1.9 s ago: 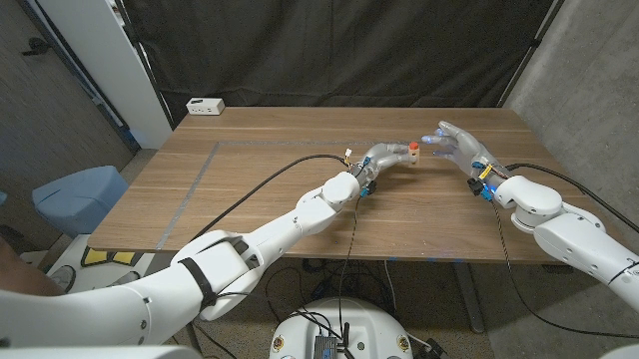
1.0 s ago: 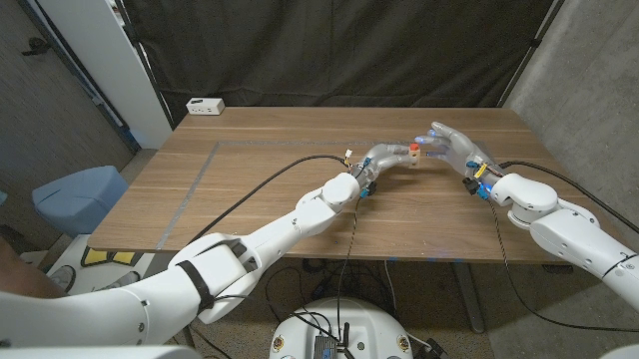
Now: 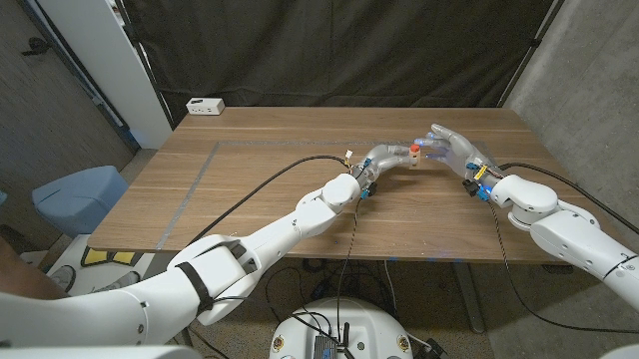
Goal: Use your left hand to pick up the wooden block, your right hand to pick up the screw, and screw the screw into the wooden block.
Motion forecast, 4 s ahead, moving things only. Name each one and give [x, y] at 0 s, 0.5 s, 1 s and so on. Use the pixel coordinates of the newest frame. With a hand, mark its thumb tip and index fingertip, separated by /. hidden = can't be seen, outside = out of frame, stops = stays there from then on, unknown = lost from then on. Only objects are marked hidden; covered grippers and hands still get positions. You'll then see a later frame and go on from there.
wooden block: [414, 157] [413, 157] [413, 157] [412, 156] [411, 156] [409, 156] [405, 156] [400, 155] [397, 155]
orange-headed screw: [414, 149] [413, 149] [413, 149] [412, 148] [411, 148] [409, 148] [405, 148] [400, 148] [397, 148]
left hand: [412, 161]/[412, 153] [412, 161]/[411, 153] [411, 161]/[411, 153] [411, 161]/[410, 152] [410, 161]/[409, 152] [407, 161]/[407, 152] [403, 161]/[403, 152] [398, 160]/[398, 151] [395, 160]/[395, 151]

